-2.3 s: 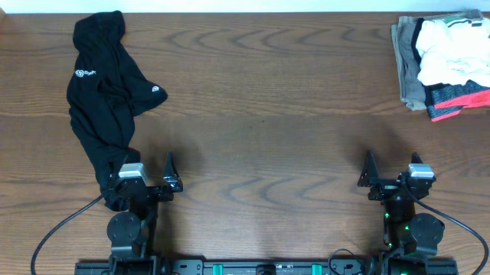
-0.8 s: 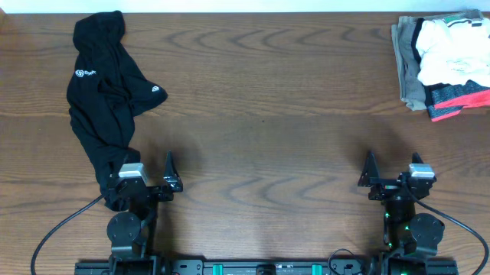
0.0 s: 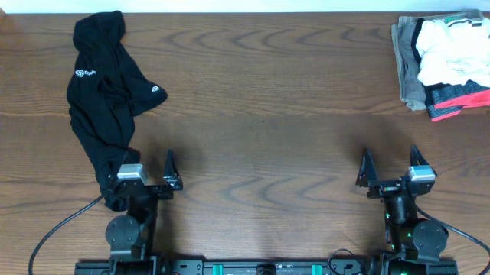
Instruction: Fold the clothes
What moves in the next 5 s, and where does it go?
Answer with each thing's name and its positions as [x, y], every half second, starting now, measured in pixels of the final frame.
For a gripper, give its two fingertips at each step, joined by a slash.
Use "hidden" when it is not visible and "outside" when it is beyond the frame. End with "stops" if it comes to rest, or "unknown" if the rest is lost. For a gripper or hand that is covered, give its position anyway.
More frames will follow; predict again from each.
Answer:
black t-shirt: [108, 104] [108, 104] [108, 104] [108, 104] [108, 104] [108, 104] [108, 104] [108, 103] [128, 99] [185, 87] [204, 86]
robot's left gripper: [129, 151]/[169, 149] [125, 132]/[168, 130] [130, 89]/[171, 88] [125, 72]/[162, 69] [95, 85]/[123, 74] [98, 85]/[112, 79] [100, 87]/[113, 82] [106, 75]/[107, 75] outside outside outside
robot's right gripper: [367, 148]/[410, 144] [366, 118]/[410, 108] [353, 66]/[386, 63] [338, 72]/[367, 70] [325, 76]/[354, 72] [323, 78]/[350, 75] [323, 79]/[350, 76] [323, 81]/[351, 78] [323, 80]/[351, 77] [323, 79]/[350, 78] [309, 76]/[334, 70]

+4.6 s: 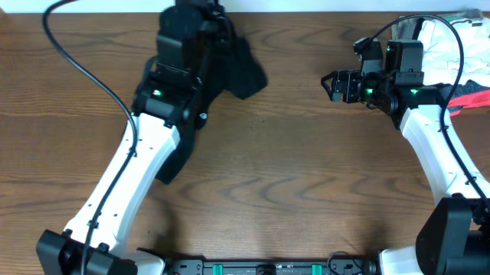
black t-shirt: [198, 84] [206, 86] [208, 89] [204, 92] [204, 92] [204, 90] [224, 73] [249, 61] [244, 62] [239, 62] [239, 72]
robot's left gripper: outside outside outside outside outside outside [139, 4]/[141, 4] outside [37, 1]/[39, 1] outside [23, 12]/[24, 12]
robot's right gripper: [322, 79]/[348, 77] [303, 76]/[328, 70] [266, 91]/[288, 79] [250, 107]/[262, 89] [243, 117]/[250, 97] [248, 101]/[248, 101] [321, 39]/[321, 39] [373, 4]/[373, 4] outside outside [397, 20]/[397, 20]

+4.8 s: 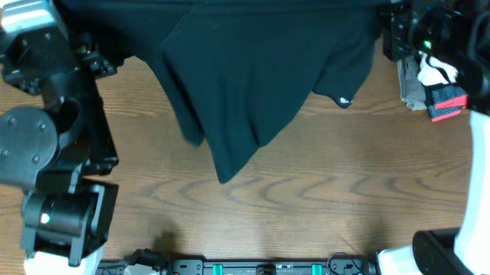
black t-shirt: [236, 62] [247, 91] [257, 118] [259, 106] [260, 101] [254, 104] [251, 105] [251, 105] [251, 105] [257, 105] [269, 105]
robot's left gripper: outside outside [32, 44]/[34, 43] [127, 11]/[128, 11] [156, 15]/[157, 15] [132, 24]/[168, 16] [129, 45]/[169, 39] [145, 71]/[183, 68] stops
robot's right gripper: [384, 10]/[384, 10] [434, 56]/[434, 56] [417, 38]/[417, 38] [366, 21]/[366, 21] [332, 22]/[332, 22] [320, 23]/[353, 21] [336, 20]/[366, 18] [339, 56]/[345, 56] [336, 67]/[336, 67] [335, 70]/[335, 70] [380, 61]/[381, 61]

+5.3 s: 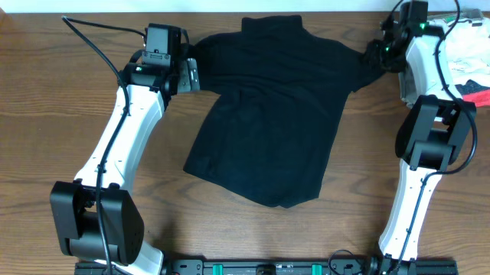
black t-shirt: [273, 104] [273, 104] [273, 104] [273, 104] [273, 104] [271, 105] [254, 99] [235, 96] [222, 97] stops
robot's left gripper: [148, 79]/[186, 76] [168, 128]/[198, 128] [199, 149]/[222, 159] [206, 152]/[218, 159] [204, 158]/[211, 162] [193, 150]/[194, 151] [139, 107]/[140, 107] [89, 91]/[99, 87] [123, 133]/[149, 115] [158, 168]/[187, 156] [164, 186]/[181, 179]
robot's right gripper: [361, 58]/[378, 62] [350, 41]/[372, 44] [347, 42]/[370, 44] [347, 42]/[370, 45] [346, 44]/[370, 47] [347, 45]/[371, 47] [347, 45]/[371, 47] [346, 45]/[371, 48] [341, 47]/[366, 48] stops

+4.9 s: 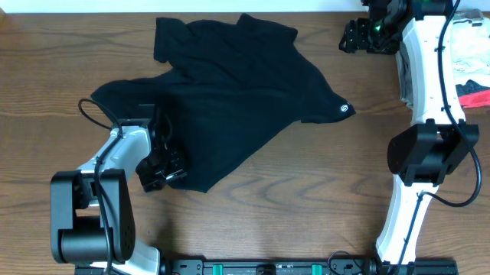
black t-shirt: [222, 97] [213, 99] [203, 100] [199, 101] [199, 101] [200, 102] [200, 102] [200, 102] [200, 102] [200, 102] [204, 103]
robot's left gripper: [162, 187]/[183, 178] [156, 183]/[157, 182] [94, 190]/[116, 163] [100, 171]/[123, 143] [102, 175]/[128, 148] [112, 165]/[140, 141] [113, 160]/[143, 139] stops
robot's right gripper: [341, 45]/[366, 47] [341, 47]/[366, 48] [337, 41]/[361, 42] [285, 83]/[301, 81] [279, 117]/[290, 116] [299, 120]/[303, 120] [299, 110]/[310, 109] [280, 109]/[291, 108] [297, 99]/[308, 101] [274, 104]/[284, 104] [284, 106]/[284, 106]

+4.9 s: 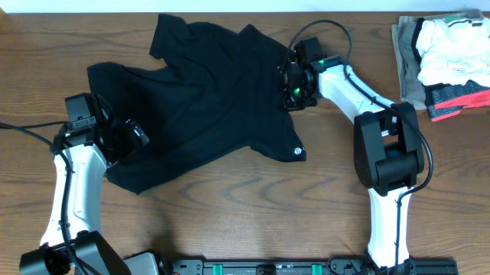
black t-shirt: [200, 102] [221, 106] [250, 117] [250, 117] [256, 123] [260, 127] [260, 127] [260, 127] [265, 122] [272, 116] [277, 112]
robot's right gripper: [281, 106]/[281, 106] [324, 108]/[324, 108] [354, 139]/[354, 139] [347, 145]/[347, 145] [367, 161]/[372, 162] [347, 79]/[382, 82] [310, 56]/[337, 48] [303, 67]/[318, 63] [312, 59]/[312, 59] [349, 25]/[356, 25] [341, 48]/[373, 52]

